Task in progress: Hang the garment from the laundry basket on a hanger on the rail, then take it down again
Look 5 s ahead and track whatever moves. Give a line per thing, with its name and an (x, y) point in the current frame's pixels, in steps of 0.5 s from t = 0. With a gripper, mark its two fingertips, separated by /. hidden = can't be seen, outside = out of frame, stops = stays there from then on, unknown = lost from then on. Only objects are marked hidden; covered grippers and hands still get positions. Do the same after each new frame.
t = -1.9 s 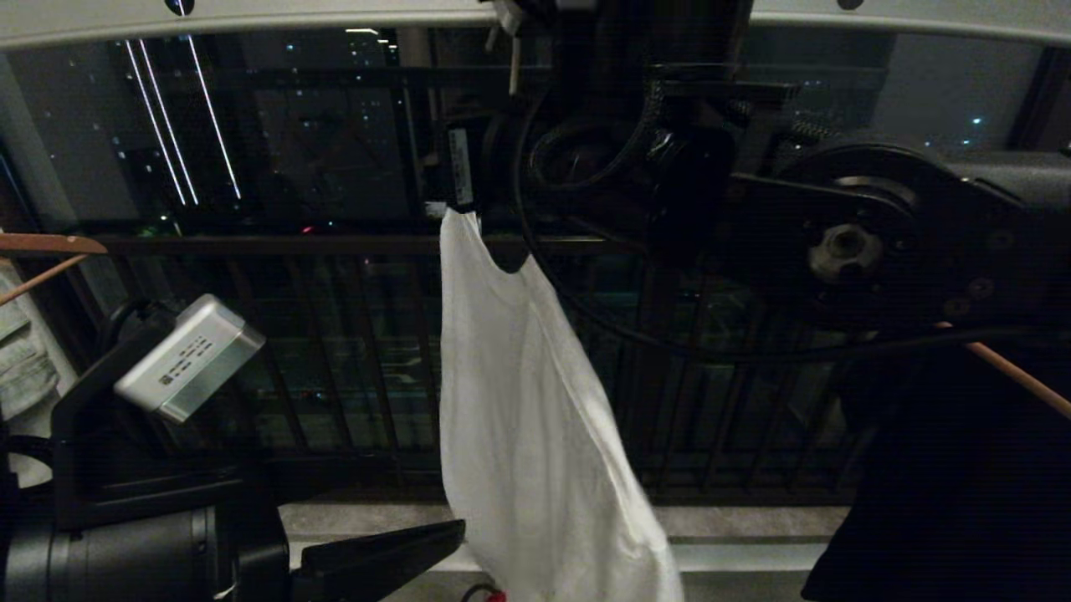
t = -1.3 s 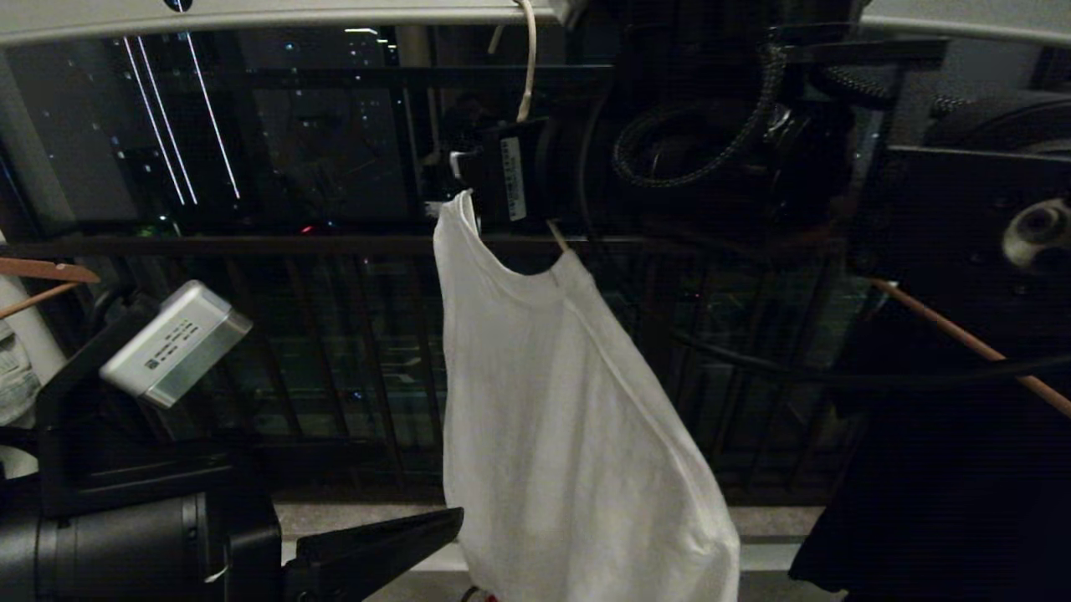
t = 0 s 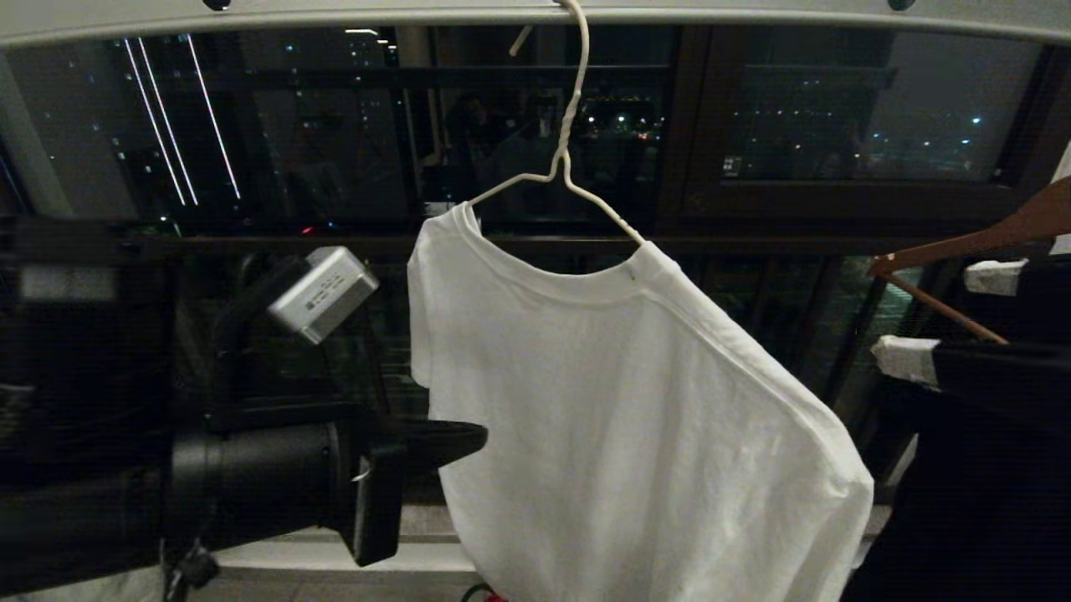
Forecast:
white T-shirt: (629, 448) (617, 446) (604, 443) (598, 443) (619, 444) (633, 445) (623, 445) stops
white wire hanger: (592, 254) (577, 249) (561, 245) (558, 243) (582, 244) (596, 244) (584, 245) (570, 245) (566, 244) (569, 244) (580, 244)
robot's left gripper: (482, 427)/(485, 428) (525, 415)/(528, 417) (521, 409)/(524, 410) (516, 408)/(519, 410) (515, 406)/(518, 408) (514, 406)/(517, 408) (514, 407)/(518, 408) (514, 406)/(518, 408) (514, 406)/(518, 407) (514, 406)/(517, 407) (509, 398)/(513, 400)
robot's right gripper: (876, 359)/(961, 287) (903, 513)/(978, 416) (893, 543)/(973, 443) (832, 513)/(917, 425) (826, 498)/(908, 417) (877, 495)/(959, 422) (922, 506)/(1008, 480) (839, 536)/(915, 480) (796, 530)/(869, 470) (800, 510)/(836, 481) (824, 514)/(825, 513)

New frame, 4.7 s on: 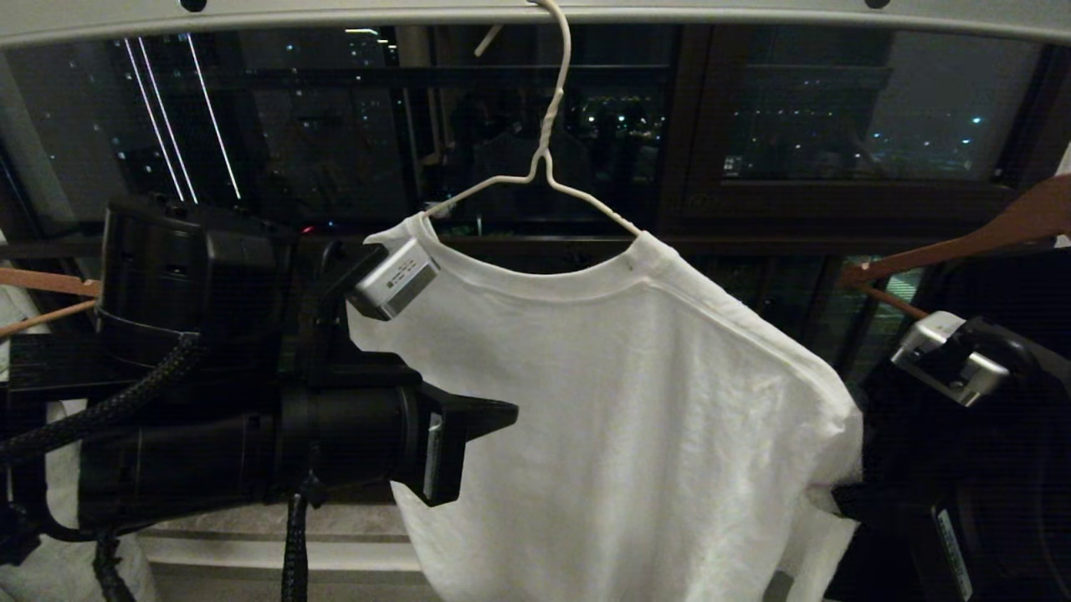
white T-shirt: (609, 445) (618, 443) (627, 441) (619, 443) (610, 445) (612, 443) (613, 440) (586, 442) (581, 444) (619, 450) (645, 455)
white wire hanger: (571, 244) (584, 244) (597, 244) (599, 244) (599, 243) (590, 241) (571, 236) (543, 238) (539, 242) (574, 248) (598, 251)
robot's left gripper: (513, 404)/(517, 406) (509, 398)/(512, 399) (508, 395)/(511, 396) (506, 390)/(509, 391) (503, 385)/(506, 386) (502, 384)/(505, 385) (493, 377)/(496, 378) (427, 415)/(430, 417) (262, 432)/(265, 433) outside outside
robot's right gripper: (812, 501)/(821, 493) (830, 527)/(832, 526) (847, 542)/(848, 541) (848, 557)/(850, 556) (851, 570)/(853, 569) (847, 557)/(848, 556) (856, 558)/(898, 522) (962, 481)/(990, 449) outside outside outside

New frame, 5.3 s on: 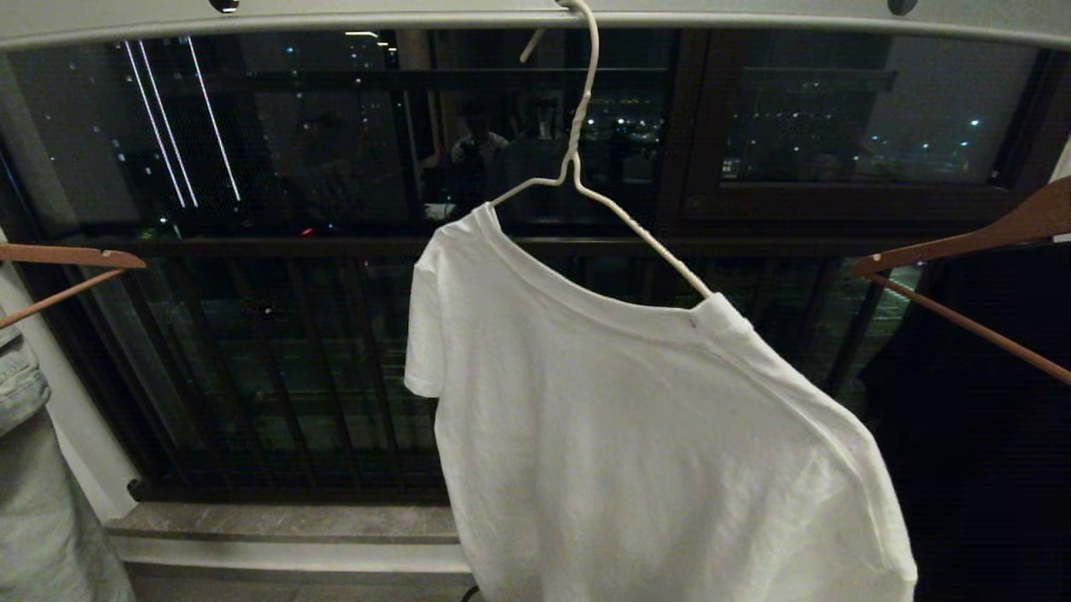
white T-shirt: (639, 455) (597, 449) (583, 448) (574, 451) (598, 454) (627, 458) (607, 455) (568, 449) (563, 448) (586, 453) (614, 455)
white wire hanger: (597, 251) (561, 249) (542, 248) (540, 249) (562, 252) (582, 255) (571, 253) (539, 249) (531, 249) (549, 252) (572, 254)

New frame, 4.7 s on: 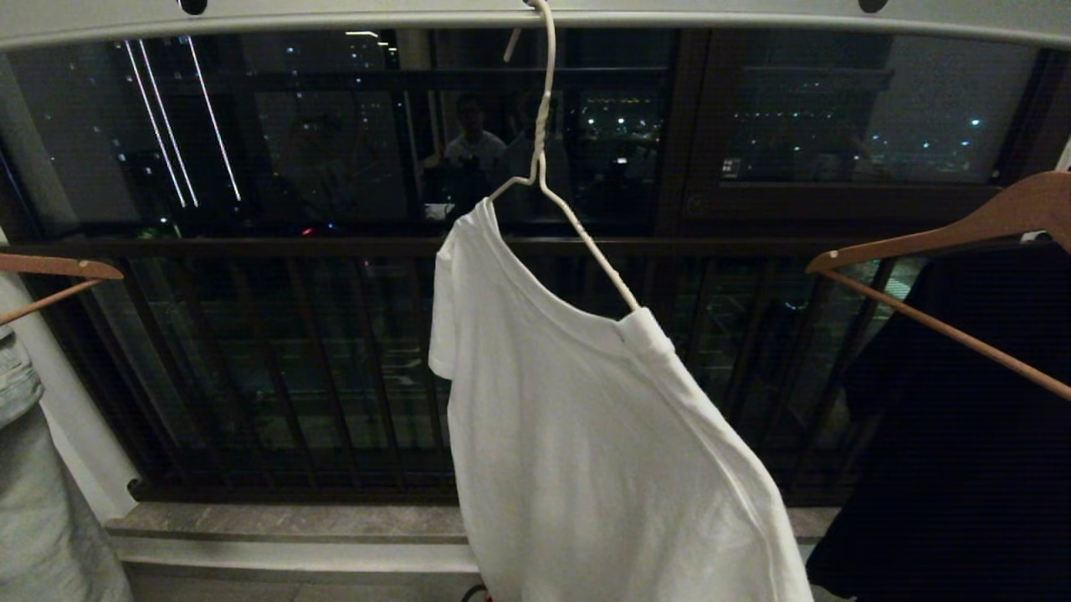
white T-shirt: (599, 455) (627, 455) (628, 453) (607, 449) (594, 446) (612, 449) (613, 451) (590, 451) (576, 455) (551, 458) (530, 452)
white wire hanger: (559, 254) (583, 254) (578, 251) (559, 248) (546, 245) (560, 248) (567, 250) (562, 252) (549, 254) (529, 249) (524, 246)
robot's left gripper: outside outside outside (127, 350)/(129, 352) (328, 183)/(332, 182) (424, 146)/(490, 123) (514, 172)/(648, 149) (478, 227)/(621, 223) (442, 216)/(597, 207) (410, 219)/(564, 211) (402, 182)/(554, 170)

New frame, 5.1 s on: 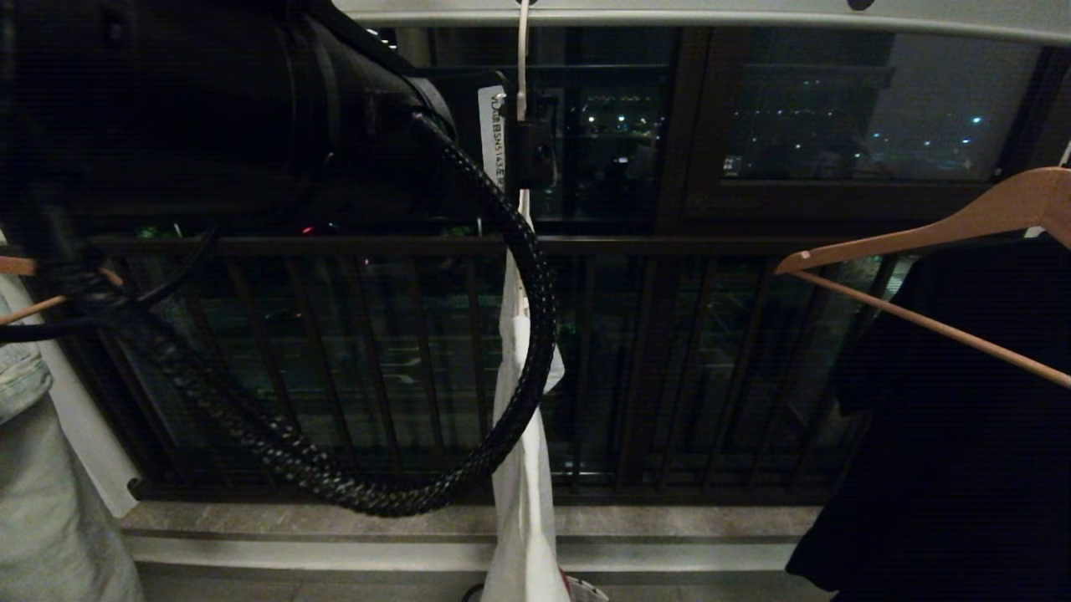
white T-shirt: (527, 451) (538, 455) (564, 455) (538, 459) (479, 445) (428, 427) (328, 408) (361, 424) (394, 441) (424, 449) (414, 435)
white wire hanger: (524, 246) (538, 246) (551, 251) (531, 256) (490, 239) (451, 210) (392, 154) (407, 188) (423, 221) (440, 229) (432, 209)
robot's left gripper: (405, 176)/(556, 165) (452, 188)/(585, 182) (459, 185)/(586, 182) (485, 193)/(559, 194) (503, 180)/(511, 180) (466, 156)/(474, 156) (437, 89)/(447, 87) (439, 79)/(449, 78) (466, 163)/(475, 163) (485, 174)/(493, 174) (474, 146)/(482, 146)

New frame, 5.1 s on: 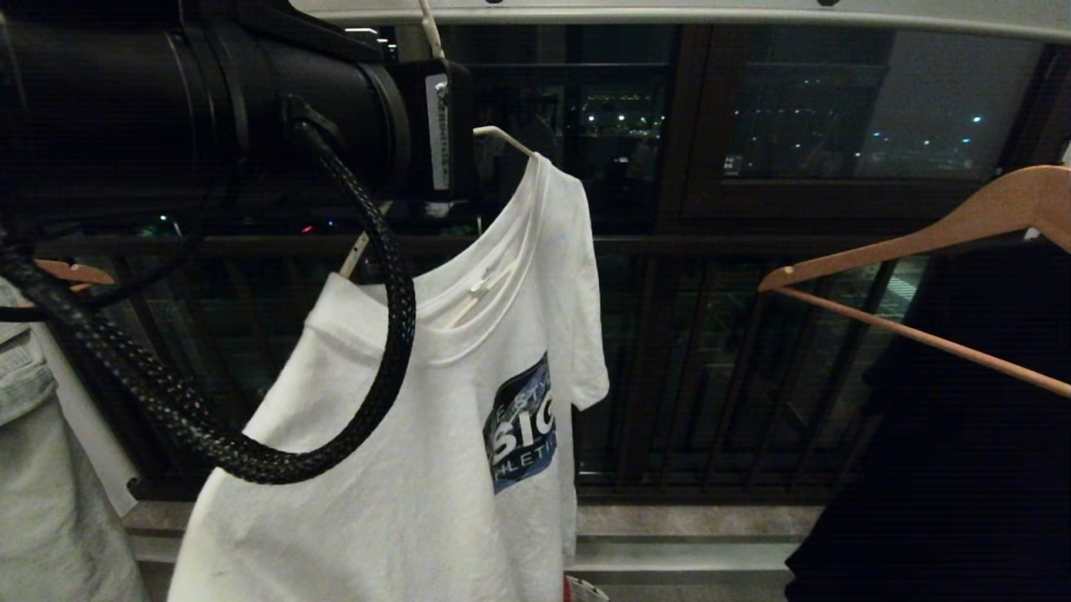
white T-shirt: (408, 431) (382, 412) (385, 448) (426, 518) (443, 535) (462, 528) (491, 514) (496, 510) (495, 507) stops
white wire hanger: (428, 204) (415, 173) (418, 204) (460, 314) (472, 368) (485, 378) (505, 365) (515, 366) (516, 364) (514, 359) (512, 355)
robot's left gripper: (472, 139)/(481, 139) (468, 99)/(477, 97) (488, 128)/(498, 127) (513, 265)/(520, 266) (508, 314)/(515, 315) (515, 312)/(522, 314) (527, 316)/(533, 317) (537, 330)/(542, 331) (536, 319)/(541, 319) (531, 318)/(536, 318) (524, 313)/(529, 314)
robot's right gripper: outside outside outside outside outside outside (905, 406)/(906, 405) (727, 368)/(729, 368) (647, 360)/(648, 359) (614, 372)/(616, 372) (589, 386)/(590, 386)

